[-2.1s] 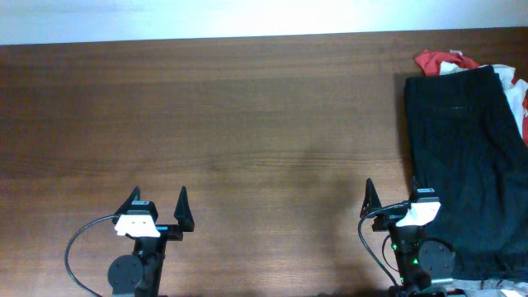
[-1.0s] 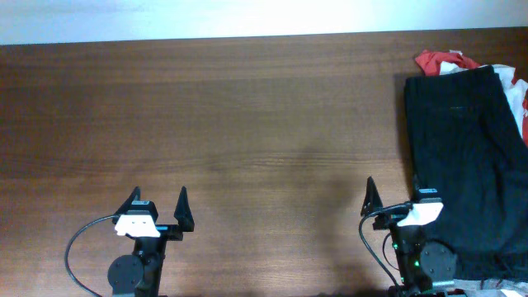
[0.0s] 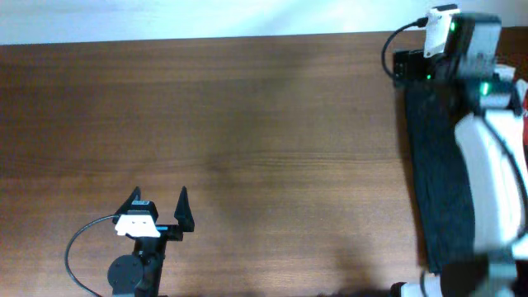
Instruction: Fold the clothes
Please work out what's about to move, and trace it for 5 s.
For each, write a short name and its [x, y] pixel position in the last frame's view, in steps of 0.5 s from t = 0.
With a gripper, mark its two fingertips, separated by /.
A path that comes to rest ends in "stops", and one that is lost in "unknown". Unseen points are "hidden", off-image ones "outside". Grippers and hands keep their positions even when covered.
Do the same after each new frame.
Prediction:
black shorts: [472, 172] [472, 172] [473, 170] [475, 168] [394, 161] [292, 152] [281, 148] stops
robot's left gripper: [136, 188]/[180, 187] [136, 188]/[180, 187] [136, 188]/[180, 187] [136, 188]/[180, 187] [136, 188]/[180, 187] [136, 188]/[180, 187] [136, 186]/[181, 186] [112, 111]/[166, 116] [117, 133]/[160, 126] [145, 157]/[170, 152] [154, 159]/[171, 156]
robot's right gripper: [399, 59]/[448, 52] [386, 90]/[424, 84] [400, 102]/[424, 97] [416, 102]/[416, 102] [418, 34]/[418, 34] [193, 101]/[230, 75] [309, 82]/[352, 79] [351, 57]/[404, 56] [343, 96]/[393, 96] [336, 184]/[377, 185] [326, 188]/[366, 194]

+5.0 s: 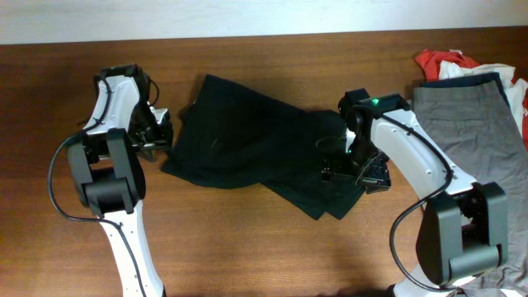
black shorts: [279, 147] [279, 147] [279, 147] [271, 146] [258, 144] [245, 143] [243, 139] [246, 147] [246, 157] stops
robot's left gripper: [154, 159]/[171, 156] [160, 171]/[178, 168] [173, 166]/[173, 166] [174, 166]/[174, 166] [170, 159]/[170, 159] [127, 98]/[127, 98] [122, 65]/[122, 65] [141, 116]/[141, 116] [146, 160]/[146, 160] [129, 165]/[133, 164] [140, 144]/[161, 139]
robot's right gripper: [326, 188]/[366, 194] [318, 201]/[356, 208] [305, 212]/[337, 220] [304, 206]/[329, 212] [335, 181]/[335, 181] [369, 124]/[370, 124] [347, 70]/[347, 70] [349, 125]/[350, 125] [341, 197]/[341, 197] [334, 209]/[360, 207] [330, 187]/[365, 189]

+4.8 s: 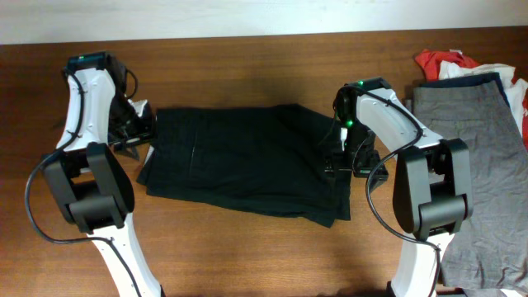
black shorts: [246, 161] [241, 159] [238, 158] [235, 151] [234, 149] [224, 151] [211, 153] [204, 155] [203, 155] [203, 156] [250, 156]
robot's left gripper: [139, 156]/[160, 150] [160, 143]/[171, 141] [144, 145]/[144, 145] [128, 125]/[133, 125] [124, 138]/[153, 133] [131, 151]/[131, 151] [102, 144]/[117, 142] [176, 136]/[176, 136] [166, 145]/[166, 145] [107, 119]/[148, 109] [116, 119]/[155, 109]
robot's right gripper: [332, 192]/[367, 193] [319, 166]/[356, 168] [320, 135]/[343, 137] [368, 111]/[407, 121] [300, 183]/[340, 183] [310, 202]/[311, 202] [309, 188]/[337, 190] [288, 143]/[288, 143] [371, 114]/[371, 114] [269, 174]/[269, 174] [359, 147]/[370, 148]

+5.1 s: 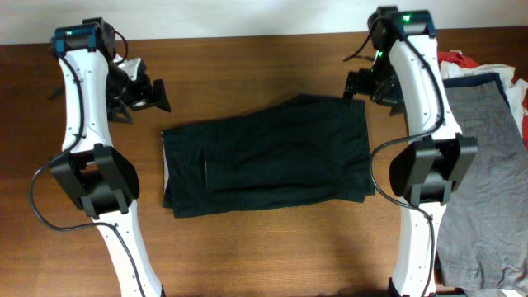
black shorts: [269, 156] [269, 156] [259, 158] [245, 157] [243, 147] [243, 146] [250, 148] [292, 158] [292, 157] [292, 156] [205, 136]
robot's left gripper: [132, 118]/[168, 106] [134, 167]/[167, 153] [171, 174]/[191, 165] [122, 139]/[122, 139] [225, 108]/[225, 108] [214, 111]/[245, 111] [223, 99]/[223, 99] [197, 93]/[222, 85] [173, 142]/[215, 129] [239, 170]/[261, 161] [139, 124]/[139, 124]
robot's right gripper: [351, 106]/[390, 114] [357, 71]/[401, 83] [355, 71]/[398, 83] [353, 73]/[396, 82] [343, 94]/[384, 102] [333, 101]/[371, 109] [272, 183]/[272, 183] [325, 113]/[363, 119] [385, 114]/[423, 130] stops

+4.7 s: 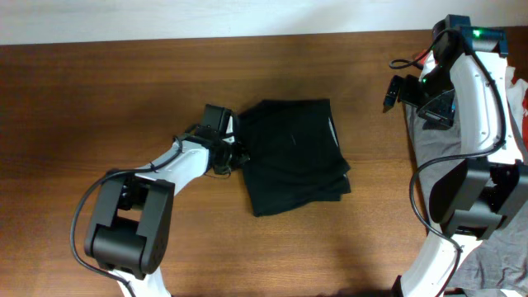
black shorts: [292, 155] [128, 120] [97, 100] [98, 88] [99, 79] [99, 73] stops
robot's left gripper: [250, 155]/[250, 155] [53, 149]/[53, 149] [74, 140]/[74, 140] [90, 100]/[90, 100] [82, 137]/[88, 101] [86, 190]/[128, 156] [97, 148]/[152, 140] [113, 183]/[161, 177] [127, 191]/[171, 186] stops
robot's right gripper: [385, 111]/[422, 127] [385, 111]/[422, 127] [385, 111]/[422, 127] [385, 111]/[422, 127] [385, 111]/[422, 127] [385, 111]/[422, 127] [385, 111]/[422, 127] [385, 110]/[423, 126] [385, 110]/[423, 126] [387, 108]/[425, 124] [464, 103]/[522, 126]

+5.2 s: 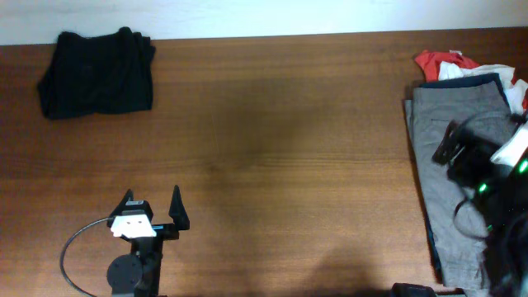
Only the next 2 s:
robot's right gripper: [449, 125]/[501, 146] [395, 168]/[438, 171] [386, 169]/[429, 171] [374, 179]/[415, 180] [373, 179]/[414, 179]

